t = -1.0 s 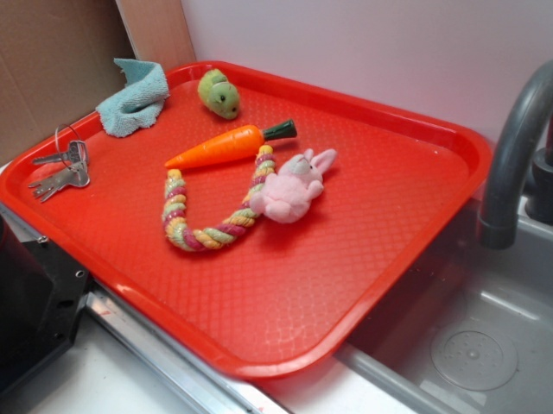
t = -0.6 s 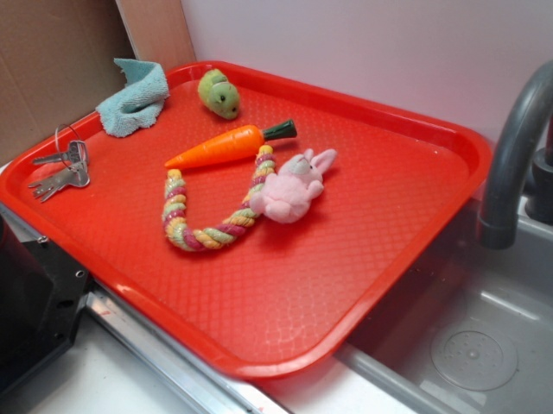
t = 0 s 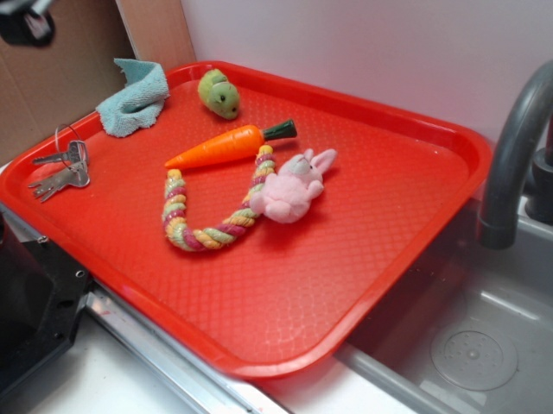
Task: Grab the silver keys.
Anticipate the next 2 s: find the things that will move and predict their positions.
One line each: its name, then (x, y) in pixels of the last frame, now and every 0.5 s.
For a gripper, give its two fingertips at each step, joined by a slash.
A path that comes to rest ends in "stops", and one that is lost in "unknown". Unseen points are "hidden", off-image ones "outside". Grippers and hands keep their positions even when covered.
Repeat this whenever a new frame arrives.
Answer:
robot's right gripper: outside/(43, 37) (19, 84)/(76, 93) (44, 130)/(96, 137) (66, 143)/(104, 148) (76, 136)/(92, 138)

